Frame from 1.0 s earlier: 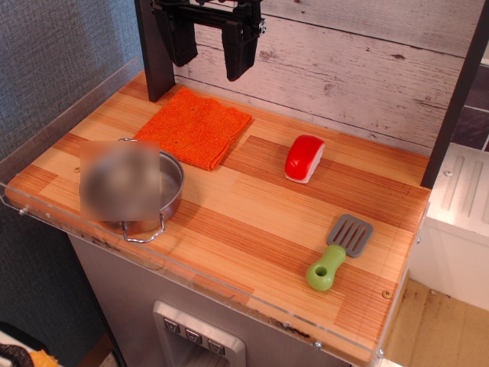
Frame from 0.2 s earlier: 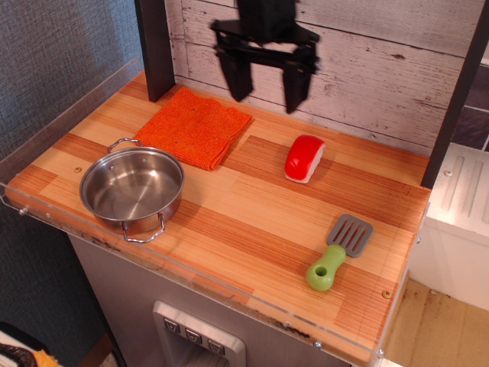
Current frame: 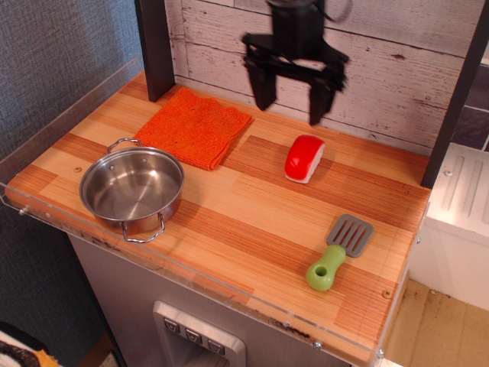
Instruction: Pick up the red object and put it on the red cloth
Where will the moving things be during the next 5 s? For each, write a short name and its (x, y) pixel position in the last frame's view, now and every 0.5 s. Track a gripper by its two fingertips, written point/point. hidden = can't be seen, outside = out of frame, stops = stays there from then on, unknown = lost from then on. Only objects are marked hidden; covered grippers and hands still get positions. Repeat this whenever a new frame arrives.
red and white toy sushi: (304, 158) (304, 158) (304, 158) (303, 156) (277, 113) (219, 94) (166, 98) (173, 106) (196, 116) (190, 117) (190, 117)
black robot gripper: (265, 109)/(316, 124) (279, 125)/(326, 146) (277, 161)/(323, 180) (280, 166)/(314, 181) (257, 125)/(288, 138) (199, 107)/(230, 119) (147, 111)/(177, 121) (151, 109)/(183, 119) (170, 102)/(204, 114) (172, 97)/(212, 111) (180, 83)/(223, 99)

